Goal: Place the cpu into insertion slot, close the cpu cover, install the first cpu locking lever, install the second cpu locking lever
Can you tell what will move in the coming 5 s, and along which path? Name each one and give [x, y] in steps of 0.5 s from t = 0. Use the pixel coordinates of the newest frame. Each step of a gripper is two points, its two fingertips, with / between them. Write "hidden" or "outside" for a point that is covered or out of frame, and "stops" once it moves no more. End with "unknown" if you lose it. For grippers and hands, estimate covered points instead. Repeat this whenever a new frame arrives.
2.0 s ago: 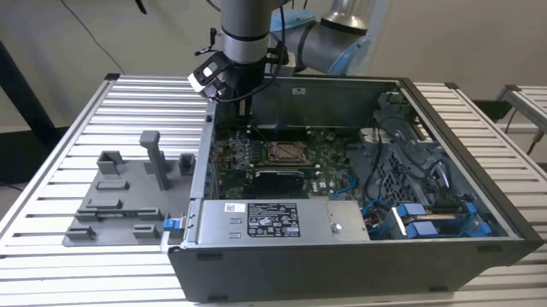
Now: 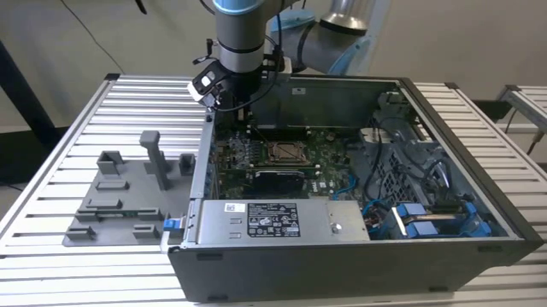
metal cpu locking lever: [260, 134] [260, 134] [260, 134] [260, 134] [261, 133] [263, 133] [266, 132] [268, 132] [270, 131] stops
gripper: [240, 125]/[240, 125] [241, 126]/[241, 126] [242, 126]/[242, 126] [243, 127]/[243, 127] [247, 128]/[247, 128] [251, 128]/[251, 128] [256, 128]/[256, 127] [261, 127]/[261, 127] [266, 127]/[266, 126] stops

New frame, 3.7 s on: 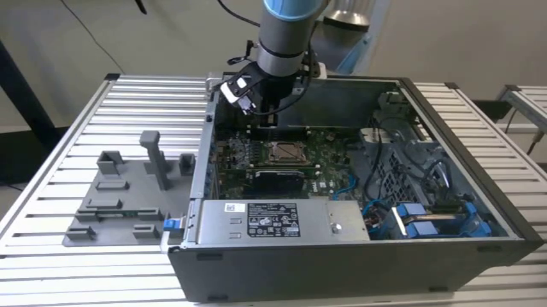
gripper: [263, 127]/[263, 127] [268, 127]/[268, 126] [270, 126]/[270, 126] [270, 126]/[270, 126] [270, 126]/[270, 126] [268, 127]/[268, 127] [266, 128]/[266, 127] [268, 128]/[268, 128] [272, 129]/[272, 129] stops

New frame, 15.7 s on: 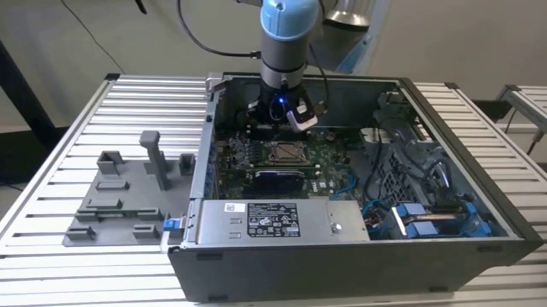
gripper: [275, 134]/[274, 134] [274, 133]/[274, 133] [274, 134]/[273, 134] [274, 135]/[273, 135] [274, 136]/[273, 136] [273, 137]/[273, 137] [275, 137]/[275, 137] [277, 138]/[277, 138] [280, 137]/[279, 137] [282, 137]/[282, 137] [285, 137]/[285, 137]

